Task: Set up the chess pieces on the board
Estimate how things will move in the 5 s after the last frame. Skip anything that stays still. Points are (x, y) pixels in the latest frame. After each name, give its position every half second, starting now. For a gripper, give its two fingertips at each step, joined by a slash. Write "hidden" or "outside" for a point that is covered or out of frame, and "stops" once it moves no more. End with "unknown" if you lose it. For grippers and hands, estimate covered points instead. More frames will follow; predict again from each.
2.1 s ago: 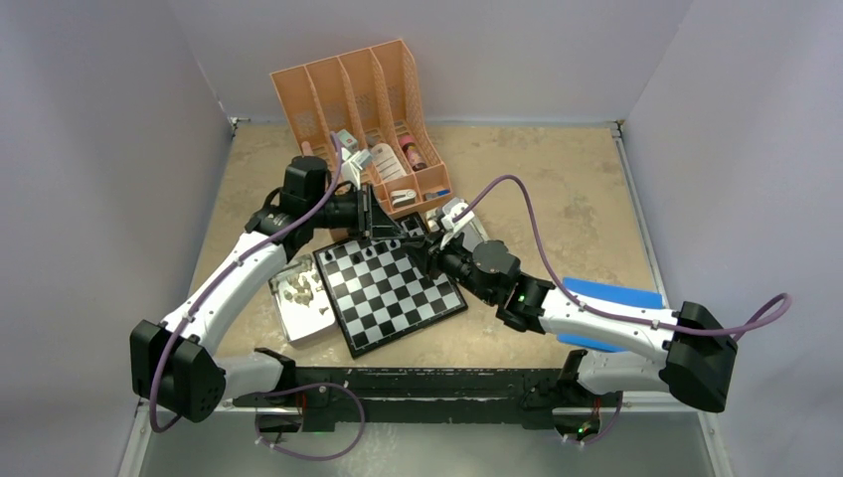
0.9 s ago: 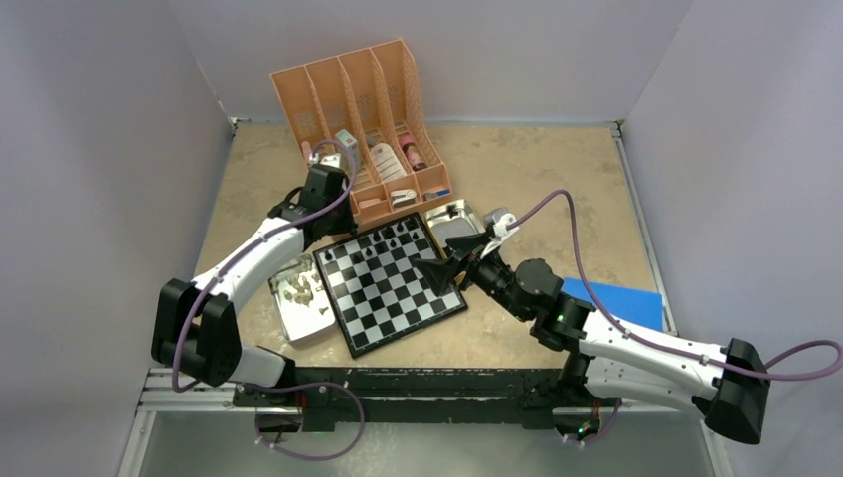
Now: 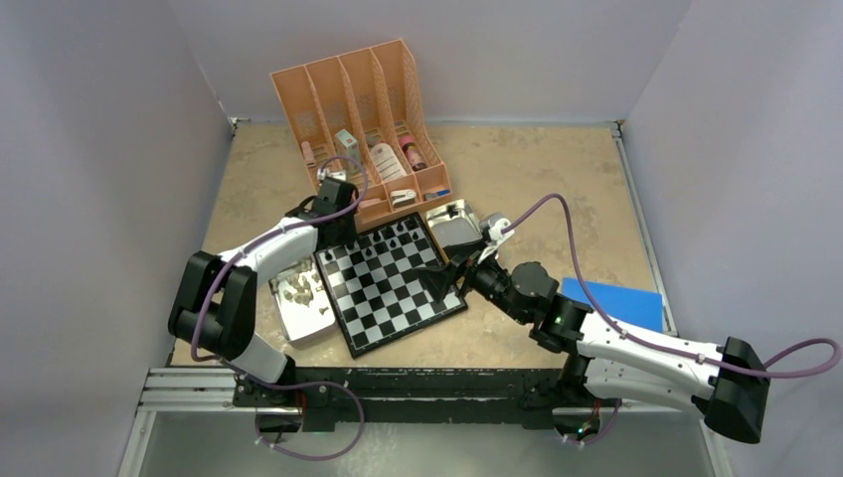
robot's left gripper: (348, 237)/(350, 237) (350, 239)/(353, 239) (348, 241)/(355, 241) (348, 219)/(363, 217) (344, 215)/(368, 217) (348, 238)/(369, 244) stops
robot's right gripper: (415, 268)/(443, 248) (414, 268)/(444, 249) (413, 270)/(443, 252) (411, 267)/(443, 253) (441, 223)/(462, 223) (445, 215)/(455, 216) (447, 210)/(455, 210) (452, 207)/(458, 207) (451, 206)/(456, 206) (453, 205)/(459, 205) (451, 215)/(457, 215)

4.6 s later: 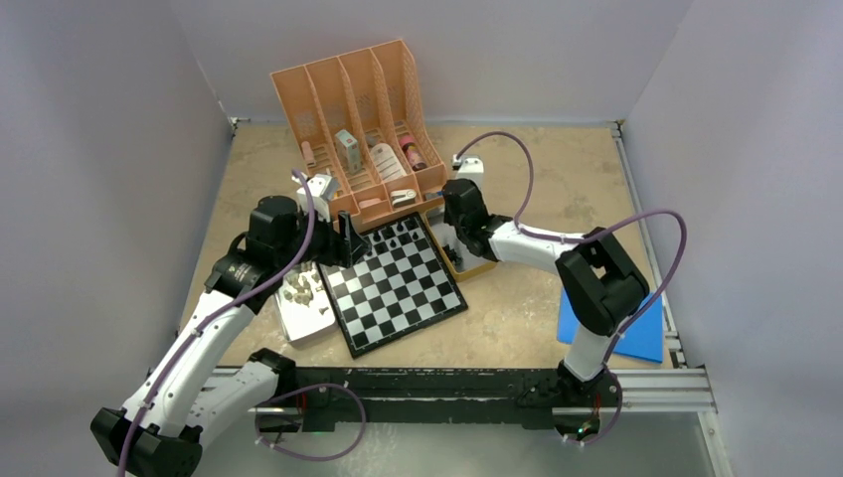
robot's left gripper: (349, 239)/(370, 245) (349, 239)/(370, 245) (349, 239)/(370, 245) (349, 239)/(370, 245) (348, 238)/(369, 245) (331, 238)/(355, 242) (304, 236)/(330, 238) (284, 229)/(311, 232) stops
robot's right gripper: (451, 203)/(457, 203) (452, 217)/(458, 217) (455, 211)/(461, 211) (455, 212)/(460, 211) (457, 210)/(459, 210) (448, 191)/(450, 191) (384, 226)/(385, 225) (344, 249)/(346, 248) (339, 252)/(341, 251) (342, 257)/(344, 256) (342, 259)/(344, 258)

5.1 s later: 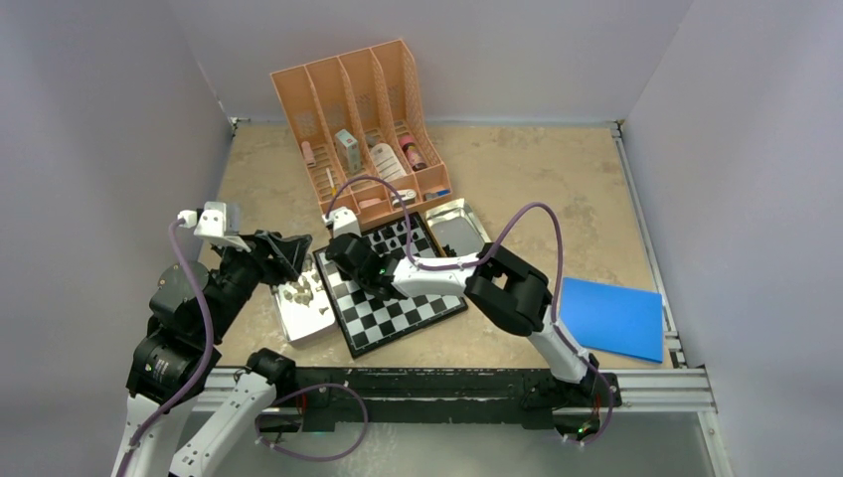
robot's left gripper: (282, 231)/(309, 233) (282, 231)/(309, 234) (297, 234)/(324, 238) (340, 248)/(368, 251) (350, 240)/(376, 245) stops
robot's right gripper: (342, 258)/(344, 257) (340, 258)/(348, 254) (342, 233)/(354, 228) (423, 204)/(435, 202) (455, 225)/(468, 224) (451, 242)/(461, 240) (453, 242)/(463, 240) (447, 247)/(457, 245) (449, 247)/(454, 245) (449, 242)/(457, 241) (446, 238)/(453, 236)

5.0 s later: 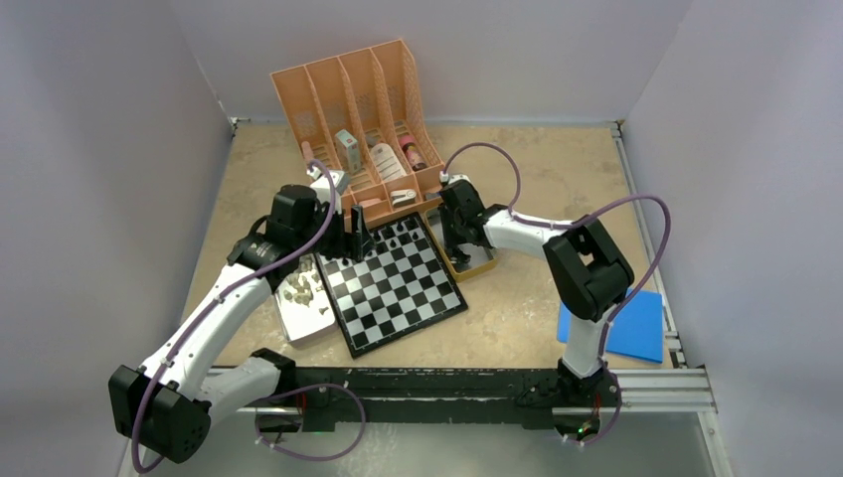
black chess piece: (462, 257) (464, 255) (465, 253) (465, 253) (465, 253) (465, 253) hidden hidden hidden (401, 231) (400, 231)
robot's left gripper: (348, 238)/(375, 243) (349, 238)/(375, 243) (350, 238)/(376, 244) (350, 238)/(375, 244) (351, 239)/(376, 246) (351, 238)/(376, 245) (355, 241)/(378, 246) (369, 248)/(387, 248) (385, 223)/(397, 223) (389, 224)/(398, 224) (394, 227)/(398, 226)
robot's right gripper: (446, 237)/(453, 236) (449, 239)/(456, 238) (452, 222)/(460, 220) (460, 238)/(468, 233) (463, 249)/(473, 243) (463, 256)/(473, 250) (465, 251)/(467, 249) (456, 221)/(459, 219) (397, 234)/(399, 232) stops

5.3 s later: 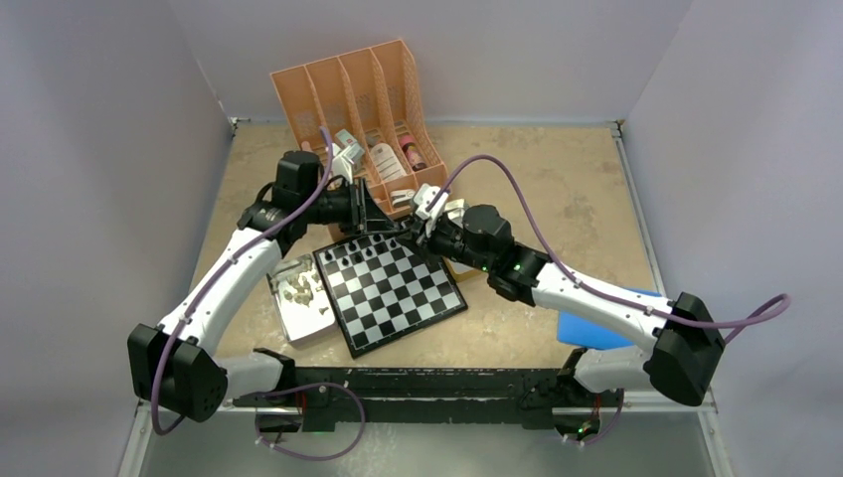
black chess piece: (400, 231) (387, 215) (370, 211) hidden hidden hidden (364, 240) stops
robot's left gripper: (396, 227)/(398, 227) (387, 217)/(390, 217) (366, 203)/(370, 203) (359, 222)/(363, 221) (361, 228)/(364, 228) stops
robot's right gripper: (396, 237)/(398, 233) (405, 257)/(429, 230) (434, 228)/(468, 217) stops

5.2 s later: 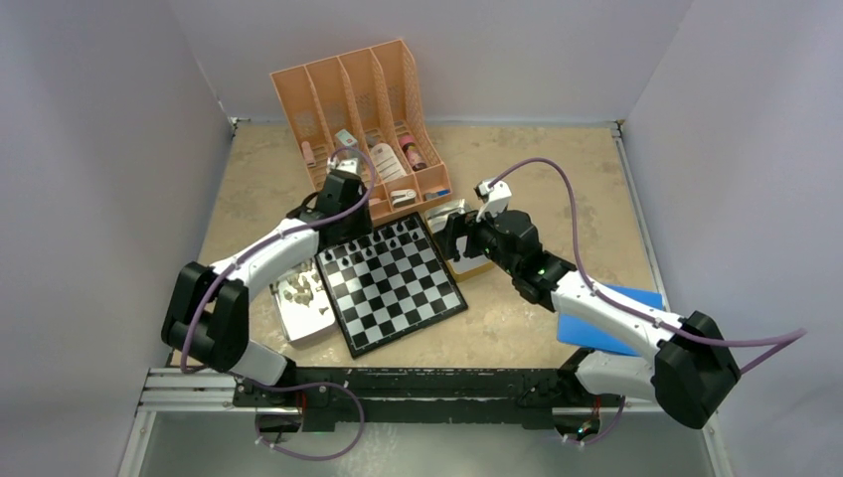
robot's left gripper: (361, 225)/(371, 224) (351, 208)/(376, 209) (349, 236)/(374, 244) (347, 236)/(371, 247) (345, 234)/(369, 246) (342, 233)/(367, 244) (341, 232)/(366, 244) (341, 233)/(366, 244) (341, 233)/(366, 244) (341, 233)/(366, 244) (341, 237)/(374, 246)
robot's right gripper: (435, 234)/(468, 223) (450, 238)/(470, 235) (452, 231)/(467, 224) (461, 229)/(466, 223) (459, 230)/(461, 223) (452, 241)/(453, 232) (451, 247)/(451, 235) (448, 248)/(447, 235) (457, 237)/(458, 234) (457, 243)/(457, 231) (456, 248)/(455, 232)

